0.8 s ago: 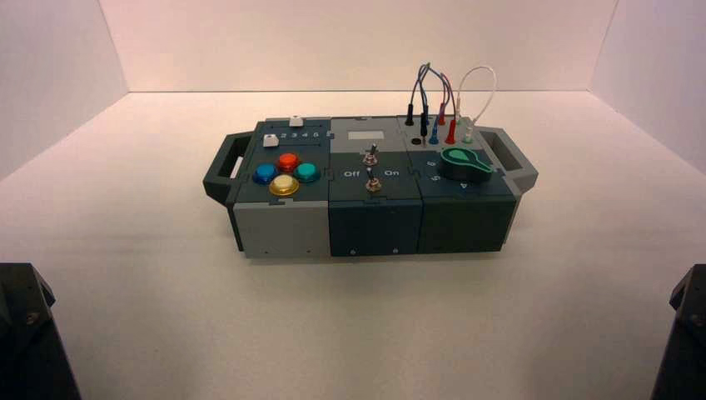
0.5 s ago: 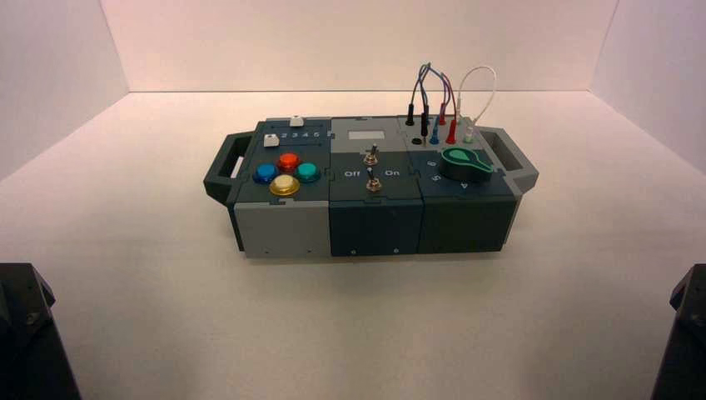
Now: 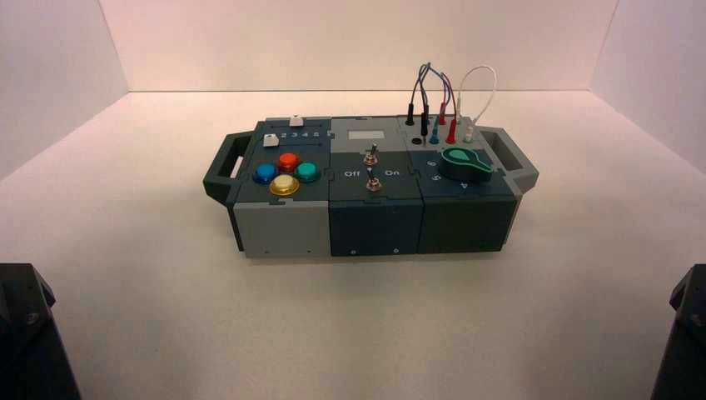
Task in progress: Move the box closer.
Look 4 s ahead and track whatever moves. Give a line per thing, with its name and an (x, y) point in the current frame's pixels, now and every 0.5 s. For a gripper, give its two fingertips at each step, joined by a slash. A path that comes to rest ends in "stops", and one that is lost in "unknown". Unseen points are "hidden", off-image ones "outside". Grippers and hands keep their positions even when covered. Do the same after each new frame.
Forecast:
grey control box with buttons and wires: (372, 186) (372, 186) (372, 186) (372, 187) (373, 198) (378, 215) (384, 231) stops
left gripper: outside outside (299, 103)/(303, 103) (297, 117)/(302, 117) (294, 131)/(300, 131) (293, 141)/(299, 141) (293, 141)/(299, 141) (286, 130)/(292, 129) (282, 123)/(288, 122)
right gripper: outside outside (437, 112)/(442, 112) (436, 120)/(442, 120) (438, 129)/(443, 129) (446, 141)/(452, 141) (459, 148)/(465, 148) (461, 116)/(467, 116) (462, 96)/(468, 96)

